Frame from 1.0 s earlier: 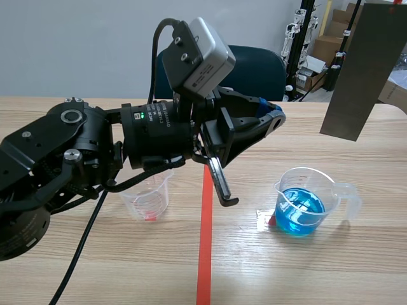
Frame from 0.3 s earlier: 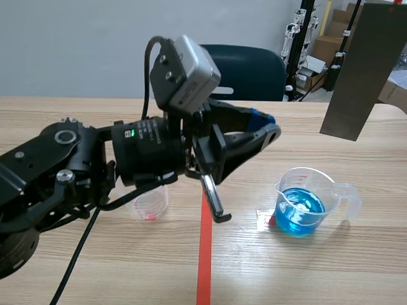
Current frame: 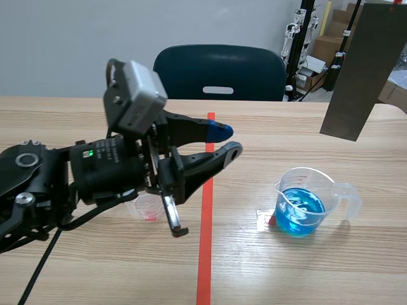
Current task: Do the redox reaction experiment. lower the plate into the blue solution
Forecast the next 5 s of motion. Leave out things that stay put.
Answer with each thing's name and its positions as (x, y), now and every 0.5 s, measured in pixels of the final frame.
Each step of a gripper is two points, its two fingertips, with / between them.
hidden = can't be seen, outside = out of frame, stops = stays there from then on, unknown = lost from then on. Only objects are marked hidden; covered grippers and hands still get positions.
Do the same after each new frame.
gray metal plate with red tab: (364, 69) (367, 77) (370, 93) (354, 114) (340, 132) (329, 146) (317, 166) (312, 179) (313, 182) stops
robot's left gripper: (231, 140)/(237, 150) (152, 152)/(162, 176) (82, 154)/(88, 204) (38, 164)/(31, 228) (10, 168)/outside (10, 178)/outside stops
robot's right gripper: outside outside outside outside (378, 44)/(378, 43) (358, 72)/(358, 71) (335, 103)/(335, 102) (332, 124)/(333, 123) (332, 131)/(332, 130) stops

